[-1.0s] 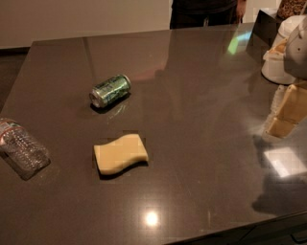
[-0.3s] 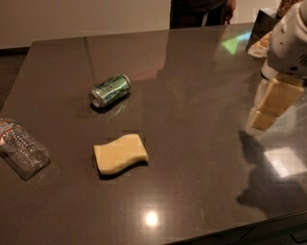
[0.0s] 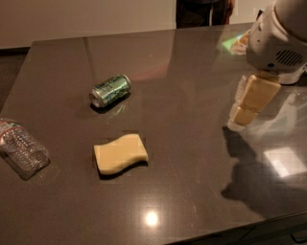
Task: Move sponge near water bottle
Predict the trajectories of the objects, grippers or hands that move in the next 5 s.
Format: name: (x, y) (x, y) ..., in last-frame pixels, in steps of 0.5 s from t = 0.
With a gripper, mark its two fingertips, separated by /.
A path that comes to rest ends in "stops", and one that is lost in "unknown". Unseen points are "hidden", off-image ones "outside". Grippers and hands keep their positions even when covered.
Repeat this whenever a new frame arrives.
yellow sponge: (121, 154) (121, 154) (121, 154) (121, 154) (121, 154) (121, 154) (116, 154) (108, 154) (100, 154) (93, 154) (85, 154)
robot gripper: (234, 128)/(232, 50) (202, 136)/(198, 62) (176, 150)/(170, 80) (163, 160)/(156, 91) (150, 170)/(142, 102) (140, 176)/(132, 112) (130, 174)/(122, 121) (120, 168)/(113, 130) (109, 162)/(104, 138) (101, 162)/(96, 138) (94, 161)/(89, 138)

